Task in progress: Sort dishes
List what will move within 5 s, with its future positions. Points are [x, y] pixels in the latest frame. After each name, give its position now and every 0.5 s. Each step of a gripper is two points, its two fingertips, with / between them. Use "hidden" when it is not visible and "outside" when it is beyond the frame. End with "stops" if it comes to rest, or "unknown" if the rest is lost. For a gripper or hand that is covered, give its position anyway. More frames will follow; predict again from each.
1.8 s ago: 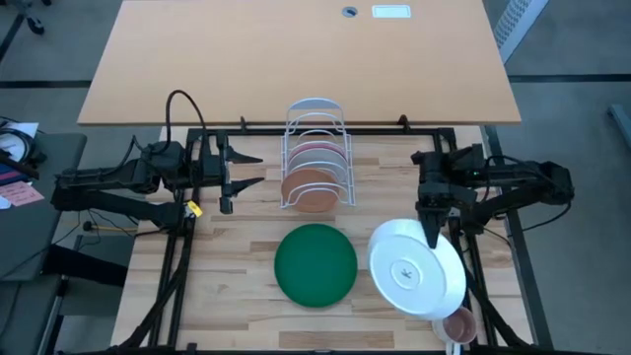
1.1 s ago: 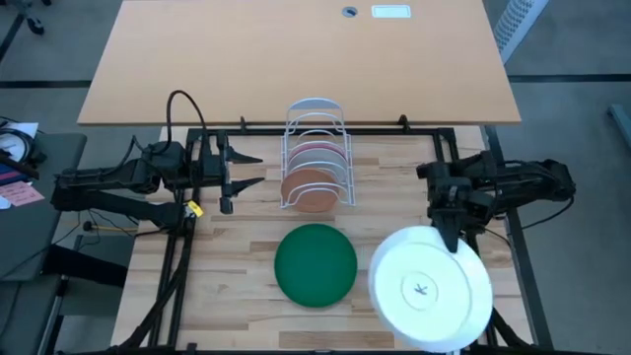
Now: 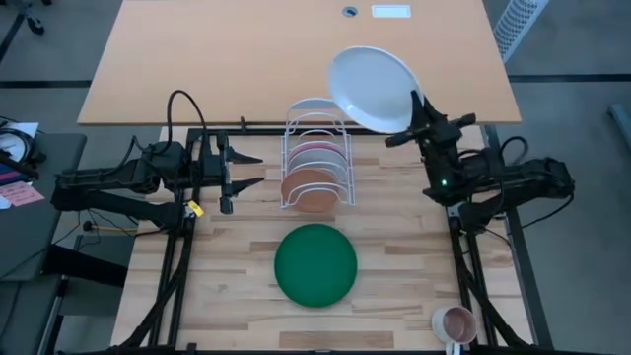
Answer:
white plate: [376, 90] [371, 106] [409, 85] [391, 121] [369, 154] [363, 155] [361, 158] [354, 158] [345, 155] [338, 156] [334, 162]
robot's left gripper: [263, 161]/[265, 178] [268, 162]/[269, 178] [267, 158]/[269, 175] [268, 159]/[270, 175] [268, 160]/[270, 176] [268, 159]/[270, 175] [267, 155]/[270, 170] [278, 156]/[282, 177] [290, 153]/[296, 175] [285, 145]/[294, 166] [286, 144]/[294, 166]
robot's right gripper: [418, 92]/[418, 92] [407, 101]/[407, 101] [465, 69]/[466, 69] [426, 106]/[427, 106] [397, 131]/[397, 131] [395, 131]/[395, 131] [400, 132]/[400, 132] [389, 137]/[389, 137] [375, 137]/[375, 137] [371, 138]/[371, 138] [368, 142]/[368, 142]

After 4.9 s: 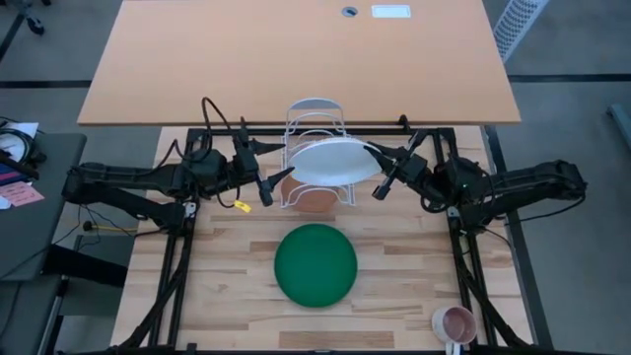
white plate: [335, 162] [331, 161] [329, 157] [327, 159] [326, 157] [322, 157] [312, 159] [308, 147] [309, 125] [321, 112] [321, 113]
robot's left gripper: [286, 145]/[294, 166] [293, 146]/[300, 163] [294, 152]/[296, 158] [293, 151]/[294, 151] [292, 149]/[292, 149] [289, 143]/[289, 143] [286, 135]/[286, 135] [283, 125]/[283, 126] [280, 101]/[280, 101] [301, 86]/[301, 86] [303, 87]/[303, 88]
robot's right gripper: [368, 142]/[368, 142] [361, 145]/[361, 144] [361, 144]/[361, 144] [359, 148]/[361, 144] [357, 150]/[360, 146] [361, 149]/[364, 145] [390, 147]/[397, 141] [396, 155]/[402, 148] stops

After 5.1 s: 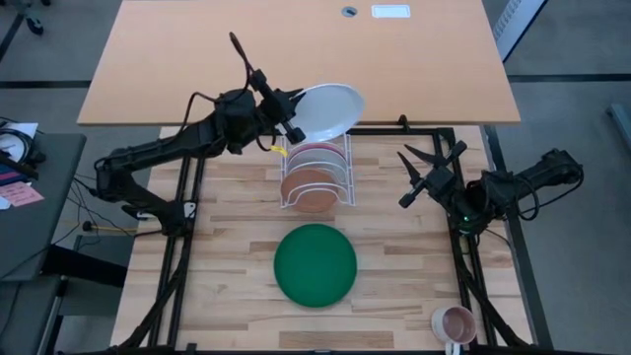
white plate: [320, 113] [318, 115] [316, 116] [316, 118] [313, 111] [313, 115] [315, 124] [318, 128] [321, 131] [319, 135] [317, 138]
robot's left gripper: [303, 88]/[303, 88] [302, 87]/[302, 88] [300, 89]/[300, 89] [301, 91]/[301, 91] [297, 82]/[297, 82] [299, 92]/[299, 92] [300, 102]/[300, 102] [303, 103]/[303, 103] [306, 109]/[306, 109] [307, 112]/[307, 112] [306, 115]/[306, 115]

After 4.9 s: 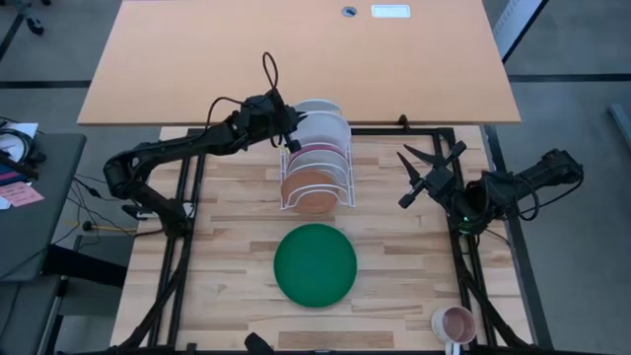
white plate: [317, 137] [317, 143] [316, 150] [319, 151] [319, 151] stops
robot's left gripper: [306, 114]/[306, 114] [306, 120]/[306, 120] [309, 126]/[309, 126] [313, 125]/[313, 127] [312, 125]/[312, 128] [310, 127]/[311, 132] [308, 123]/[310, 133] [294, 119]/[298, 131] [269, 129]/[274, 142] [263, 177]/[263, 189] [251, 236]/[249, 247]

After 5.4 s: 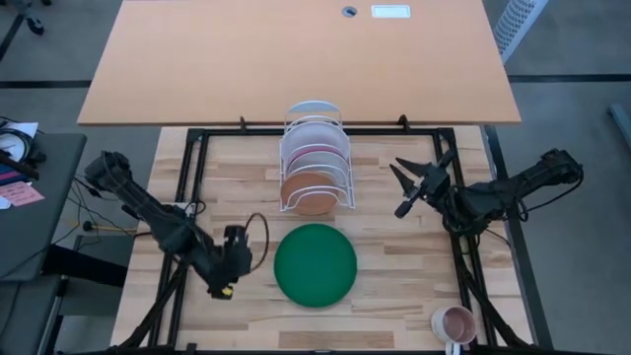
robot's left gripper: [252, 261]/[250, 272] [261, 264]/[261, 275] [264, 253]/[266, 264] [270, 257]/[272, 267] [268, 259]/[269, 270] [271, 252]/[273, 263] stops
robot's right gripper: [390, 166]/[396, 160] [388, 179]/[392, 173] [386, 179]/[391, 173] [380, 188]/[384, 182] [360, 209]/[364, 205] [351, 247]/[354, 243] [355, 251]/[357, 248] [356, 253]/[359, 250] [355, 255]/[358, 252] stops

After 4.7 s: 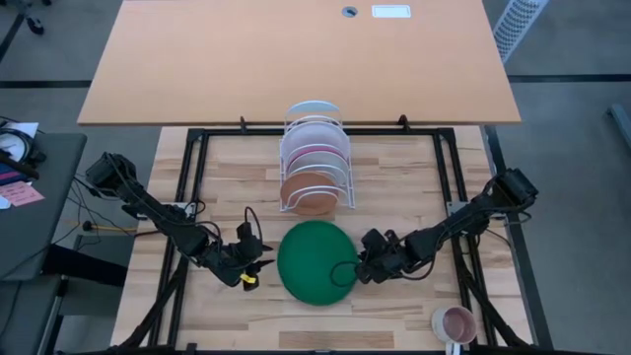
green plate: [318, 262] [317, 263] [317, 263] [315, 264] [311, 264] [307, 264] [305, 264] [302, 265] stops
robot's left gripper: [273, 250]/[274, 261] [274, 248]/[275, 258] [274, 246]/[277, 256] [279, 250]/[280, 261] [280, 245]/[281, 255] [280, 245]/[281, 255] [278, 245]/[280, 255] [275, 243]/[276, 253] [272, 241]/[274, 251] [257, 236]/[259, 246] [253, 240]/[256, 249]
robot's right gripper: [358, 258]/[361, 255] [358, 258]/[361, 255] [359, 262]/[361, 259] [360, 268]/[363, 265] [353, 272]/[355, 269] [350, 267]/[352, 264] [348, 260]/[351, 257] [347, 260]/[350, 257] [340, 263]/[343, 260] [327, 270]/[327, 269] [323, 271]/[323, 271]

